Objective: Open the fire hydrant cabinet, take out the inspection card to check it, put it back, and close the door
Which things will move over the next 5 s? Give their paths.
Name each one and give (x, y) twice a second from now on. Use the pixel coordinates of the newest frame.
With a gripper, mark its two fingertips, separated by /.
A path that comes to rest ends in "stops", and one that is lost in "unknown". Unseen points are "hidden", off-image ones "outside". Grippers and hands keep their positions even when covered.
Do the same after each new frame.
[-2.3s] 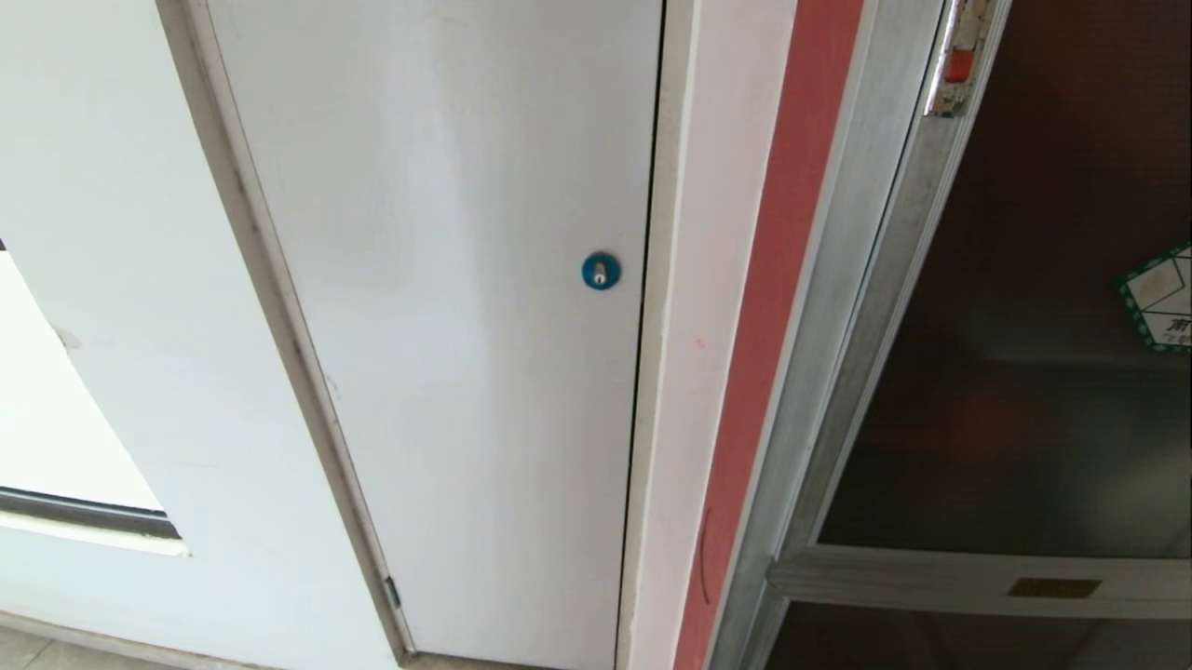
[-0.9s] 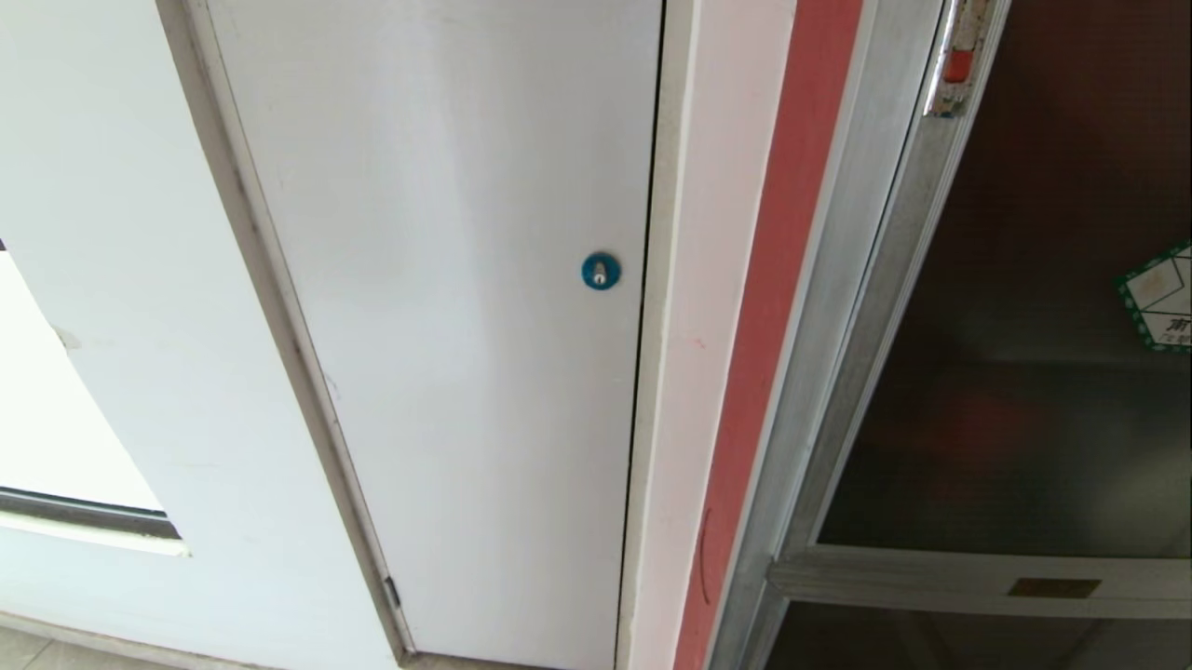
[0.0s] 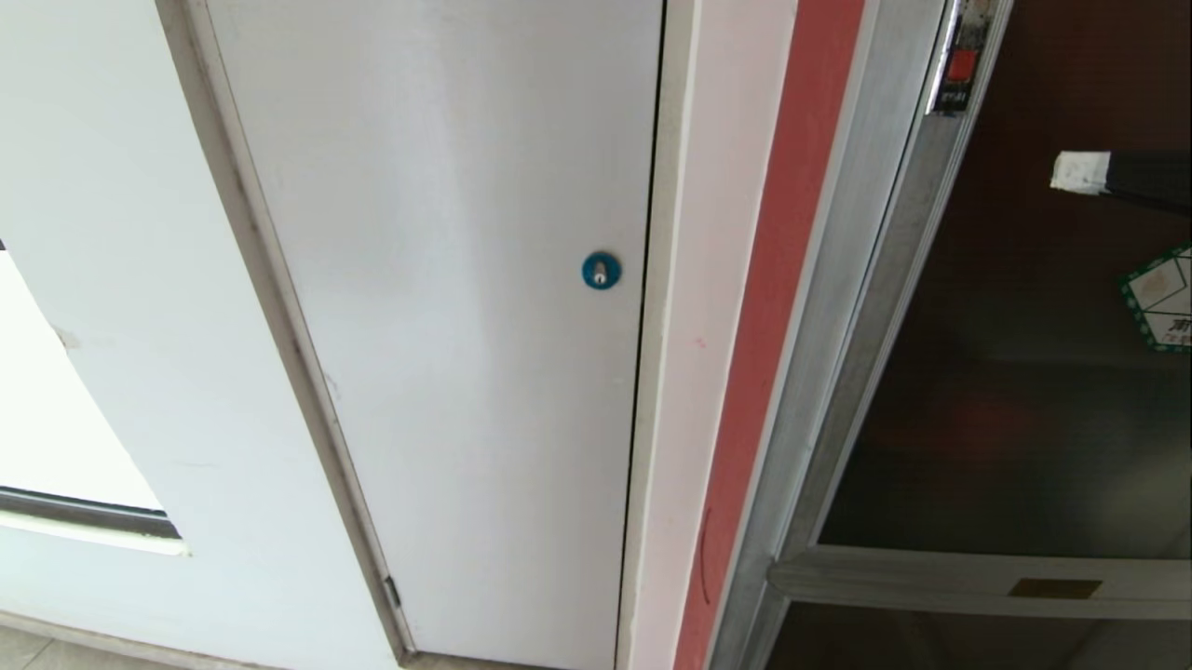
right gripper: (1056, 180)/(1062, 164) (983, 109)/(988, 94) (958, 80)/(964, 65) (956, 89)/(962, 74) (957, 117)/(963, 102) (984, 155)/(989, 140) (986, 105)/(1004, 94) (968, 65)/(1020, 53) (941, 44)/(1007, 30) (914, 24)/(980, 9) (930, 24)/(978, 7)

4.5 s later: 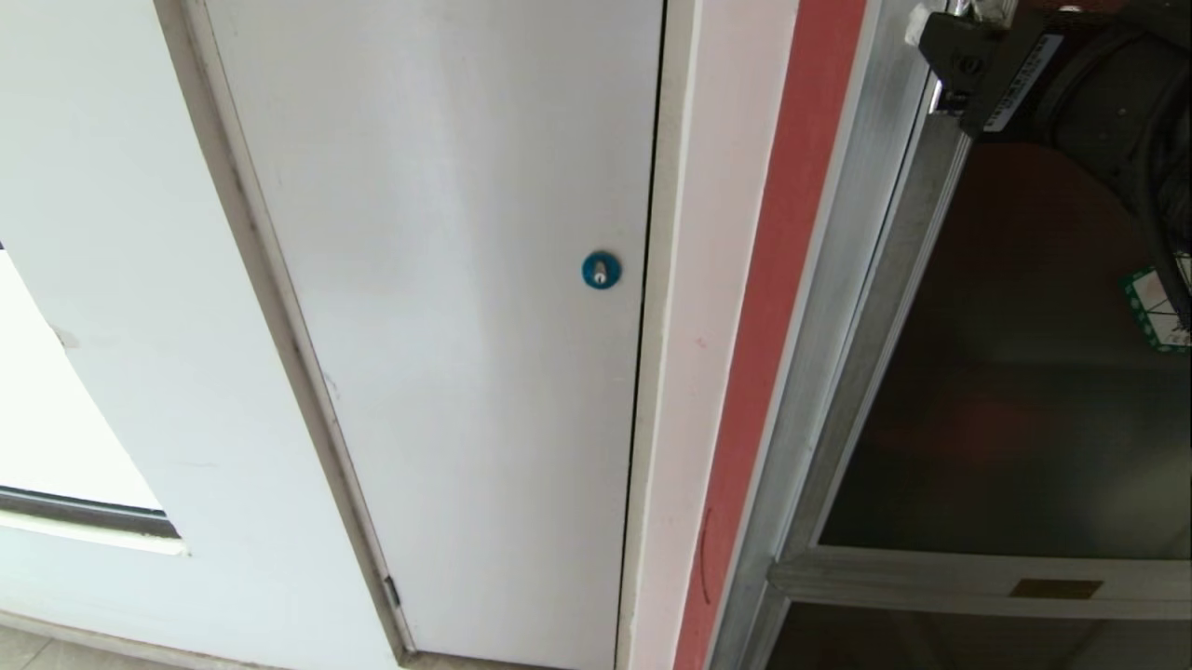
metal-framed glass cabinet door: (1030, 316) (1030, 316) (1030, 316) (1031, 317) (1033, 320) (1037, 327) (1041, 337) stops
right gripper: (913, 24)/(980, 9) (929, 24)/(978, 7) (945, 24)/(976, 5) (960, 24)/(977, 4) (971, 22)/(989, 4) (991, 21)/(1010, 4) (1015, 19)/(1036, 2) (1021, 20)/(1043, 4) (1019, 21)/(1098, 13) (1008, 27)/(1146, 27) (1008, 45)/(1167, 46)

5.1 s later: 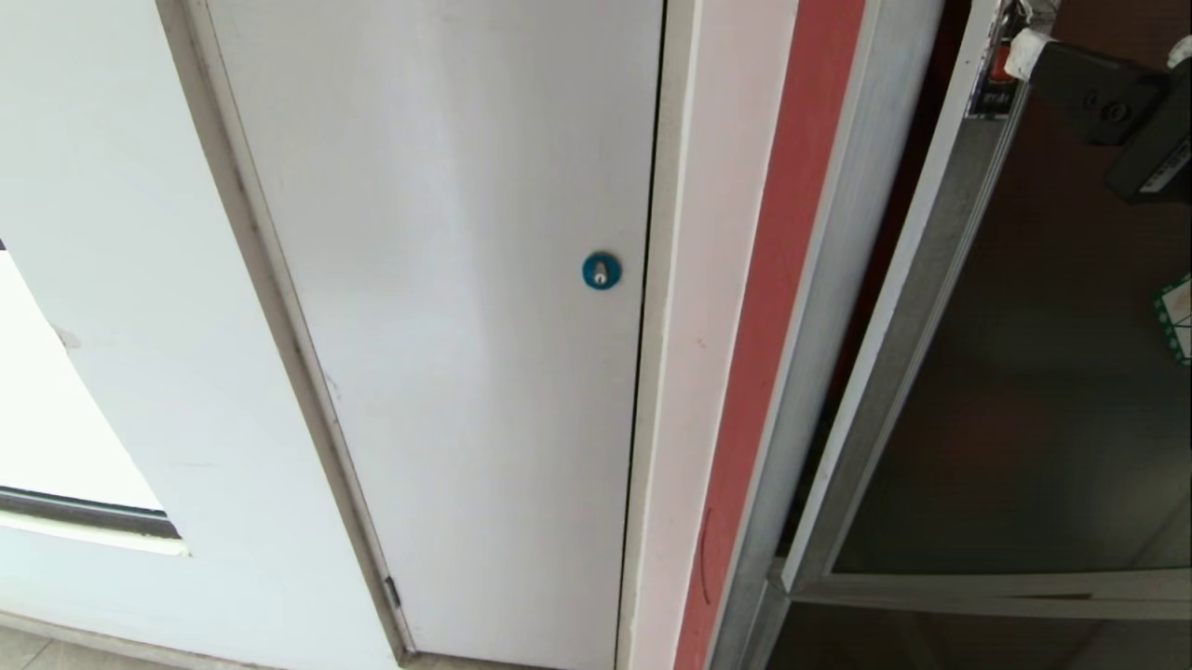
right gripper: (1011, 52)/(1173, 52) (1093, 119)/(1190, 127) outside outside outside outside outside outside outside outside outside

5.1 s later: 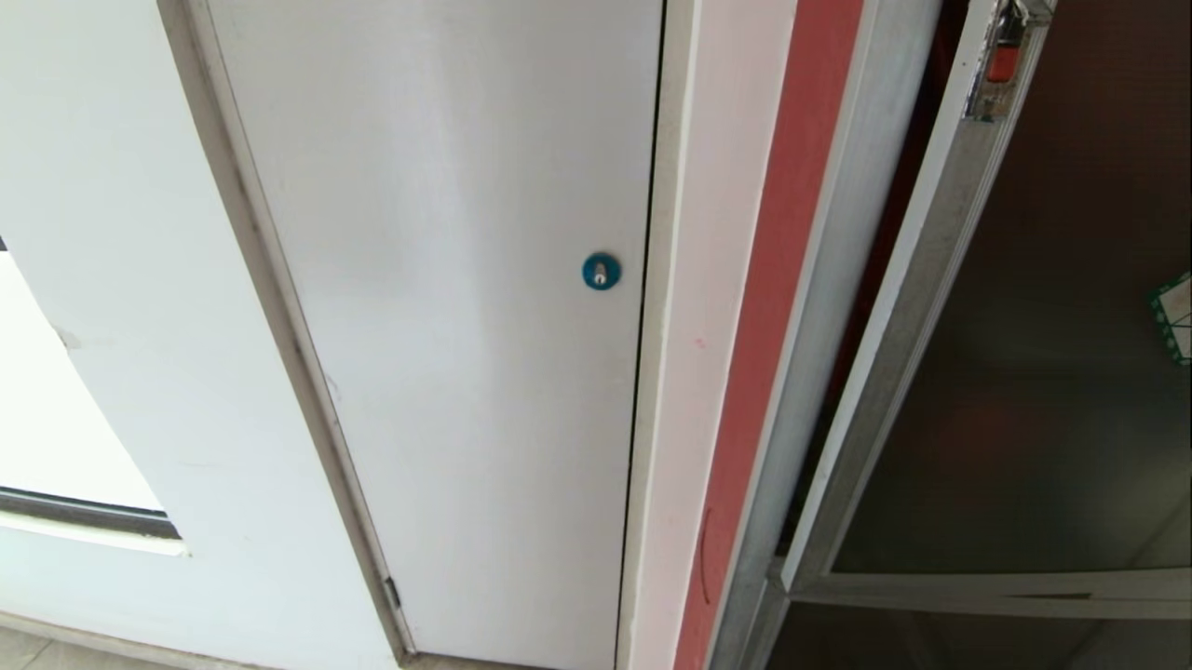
metal-framed glass cabinet door: (1037, 339) (1037, 339) (1037, 339) (1037, 339) (1037, 339) (1037, 339) (1042, 345) (1046, 351) (1069, 384) (1097, 451) (1108, 514)
left gripper: outside (292, 490)/(287, 478) (572, 435)/(567, 426) (712, 418)/(708, 411) (787, 416)/(783, 409) (847, 413)/(842, 406) (866, 422)/(860, 414) (882, 431)/(876, 424) (915, 463)/(909, 455) (976, 503)/(968, 493) (1040, 537)/(1032, 529)

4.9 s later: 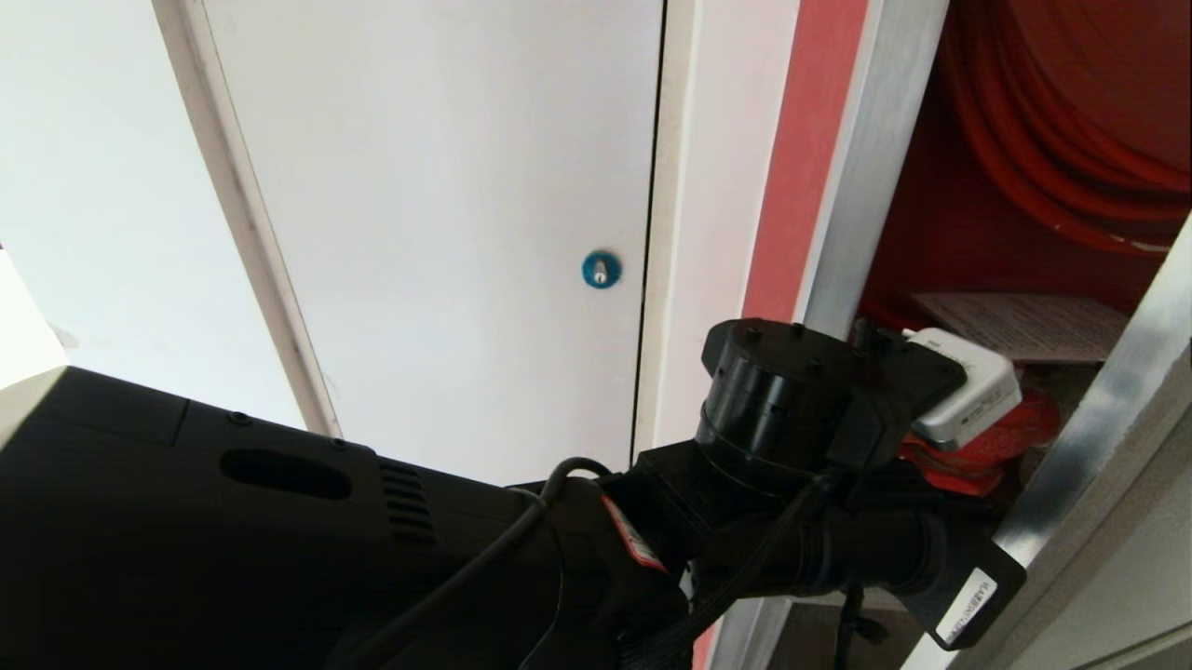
left gripper: (1024, 523)/(1015, 514) (1084, 576)/(1078, 570) (1144, 628)/(1141, 625) (1190, 668)/(1190, 668) (1154, 651)/(1153, 650) (873, 515)/(866, 506) (648, 458)/(644, 450) (472, 416)/(466, 408) (290, 404)/(285, 393) (121, 503)/(112, 491) outside

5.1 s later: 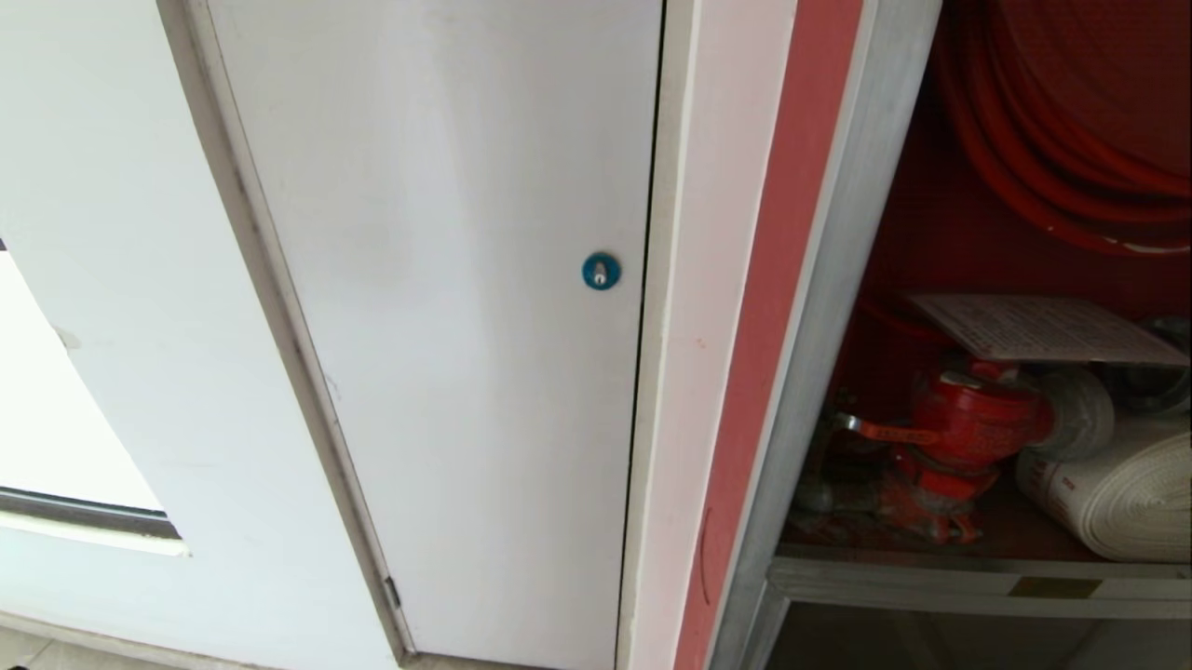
metal-framed glass cabinet door: hidden hidden hidden hidden hidden hidden (1076, 435) (1039, 335) (1001, 235) (990, 207) (989, 206)

